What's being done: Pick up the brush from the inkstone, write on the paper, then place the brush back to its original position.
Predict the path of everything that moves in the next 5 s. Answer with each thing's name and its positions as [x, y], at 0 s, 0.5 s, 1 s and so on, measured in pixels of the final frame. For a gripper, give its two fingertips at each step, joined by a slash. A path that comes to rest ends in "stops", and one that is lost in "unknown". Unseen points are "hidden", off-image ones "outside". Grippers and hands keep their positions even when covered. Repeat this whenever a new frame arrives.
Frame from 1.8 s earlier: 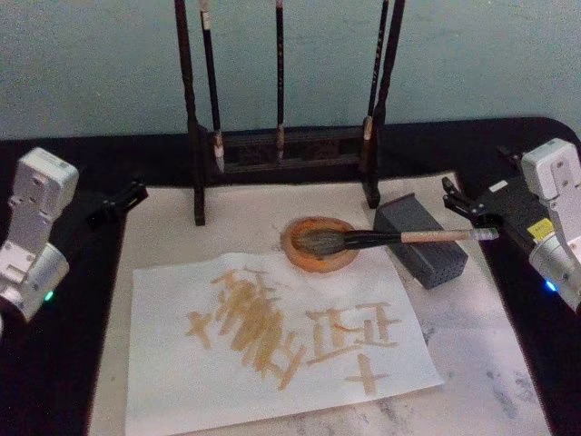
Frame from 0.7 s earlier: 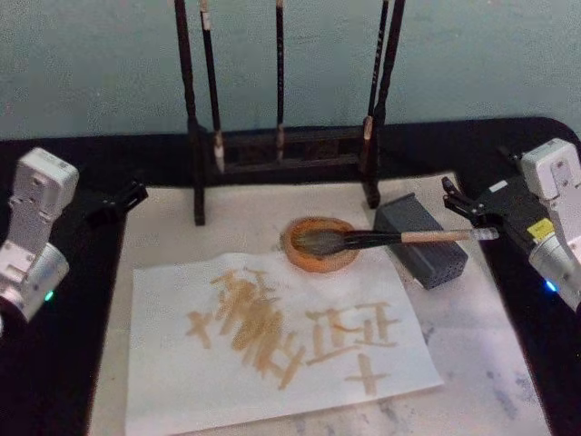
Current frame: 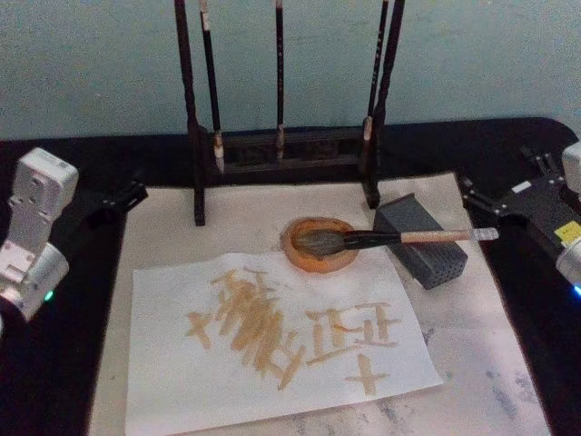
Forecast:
robot's right gripper: [466, 185]/[521, 157] [459, 216]/[513, 193] [454, 242]/[506, 225] [445, 261]/[494, 246] [443, 264]/[490, 253] [447, 258]/[491, 252] [446, 254]/[487, 253] [442, 244]/[483, 242] [441, 237]/[481, 235] [441, 231]/[481, 230] [441, 224]/[479, 224]

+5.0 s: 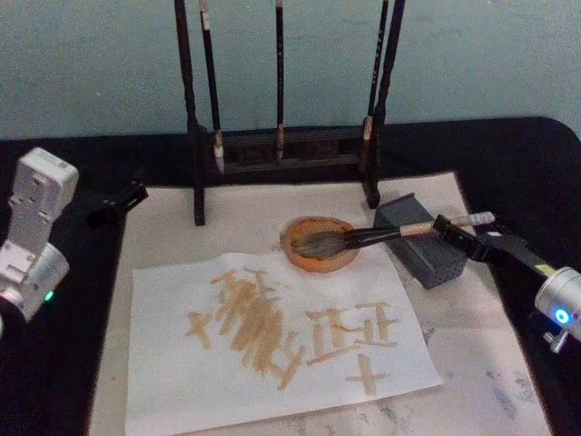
large calligraphy brush: [390, 233] [390, 233] [390, 233] [390, 233] [390, 233] [389, 231] [384, 225] [379, 220] [369, 209] [351, 189] [319, 208]
robot's right gripper: [441, 224]/[479, 224] [444, 218]/[479, 222] [439, 217]/[472, 223] [439, 214]/[472, 219] [442, 214]/[467, 218] [449, 213]/[460, 215] [452, 205]/[461, 206] [438, 195]/[445, 196] [411, 177]/[417, 175] [383, 146]/[390, 140] [339, 172]/[346, 162]

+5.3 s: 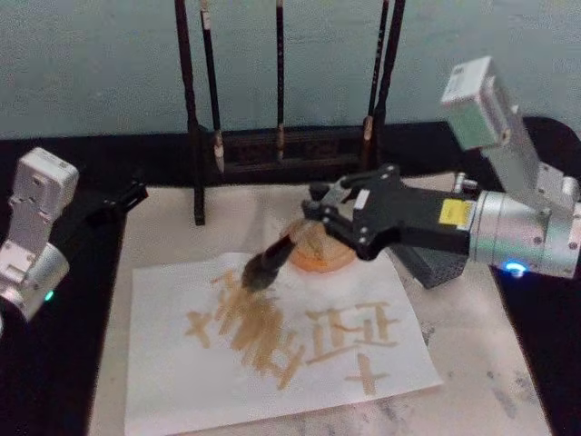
large calligraphy brush: [294, 234] [286, 269] [310, 268] [341, 262] [364, 233] [324, 247] [304, 288] [318, 295] [347, 278] [374, 261] [337, 263]
robot's right gripper: [309, 208]/[314, 197] [297, 246]/[301, 233] [325, 240]/[329, 229] [357, 237]/[361, 226] [384, 210]/[388, 198] [343, 226]/[347, 213] [321, 268]/[324, 255] [341, 270]/[344, 258] [377, 257]/[381, 246] [407, 245]/[410, 234] [368, 241]/[371, 228]

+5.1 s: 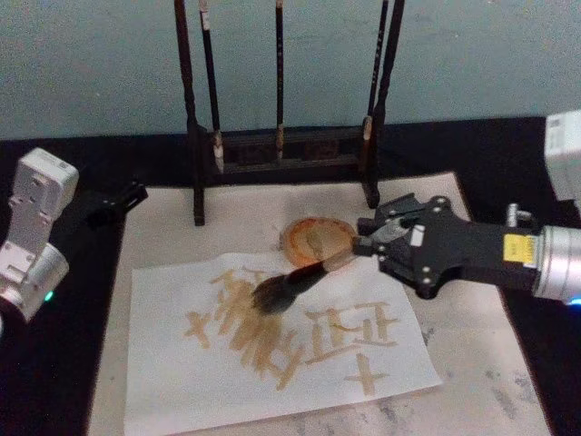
large calligraphy brush: [327, 264] [328, 281] [328, 298] [346, 290] [369, 276] [362, 225] [358, 200] [367, 195] [387, 185] [398, 183] [398, 195]
robot's right gripper: [357, 246]/[360, 233] [326, 284]/[329, 272] [354, 282]/[357, 271] [390, 272]/[394, 261] [402, 255]/[406, 244] [400, 204]/[404, 193] [406, 164]/[409, 156] [411, 164]/[413, 157] [436, 152]/[438, 145] [452, 149]/[454, 144] [449, 164]/[451, 159]

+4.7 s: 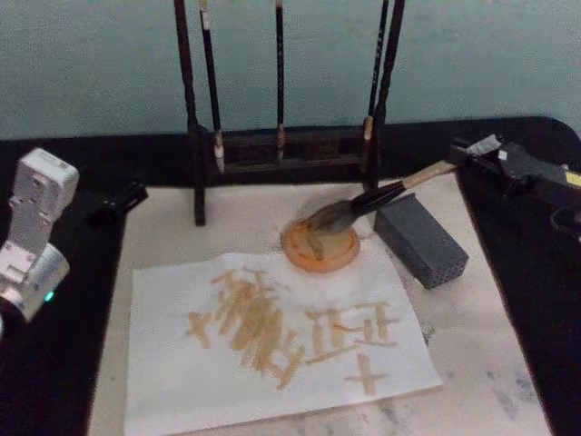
large calligraphy brush: [399, 186] [397, 201] [394, 206] [392, 207] [392, 207] [393, 207] [394, 207] [394, 206] [397, 209] [394, 224] [391, 235]
robot's right gripper: [451, 155]/[453, 150] [446, 170]/[448, 166] [442, 177]/[444, 173] [442, 179]/[444, 175] [443, 182]/[446, 178] [445, 187]/[448, 184] [447, 186]/[450, 183] [443, 188]/[450, 180] [445, 192]/[461, 176] [450, 195]/[469, 176] [465, 196]/[485, 177]

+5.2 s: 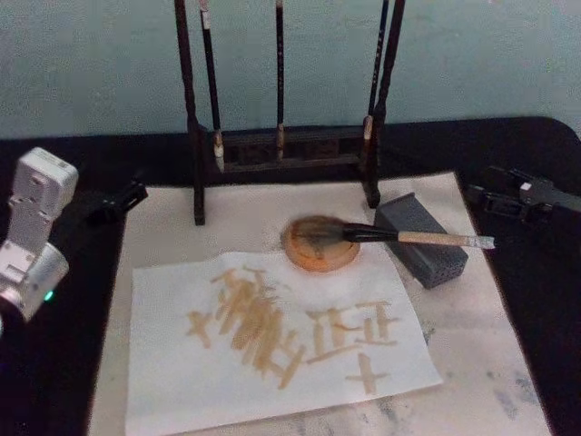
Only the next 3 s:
robot's right gripper: [470, 194]/[490, 176] [481, 187]/[503, 164] [471, 195]/[496, 156] [416, 245]/[440, 187] [381, 288]/[403, 224] [374, 296]/[397, 233] [375, 295]/[397, 232]

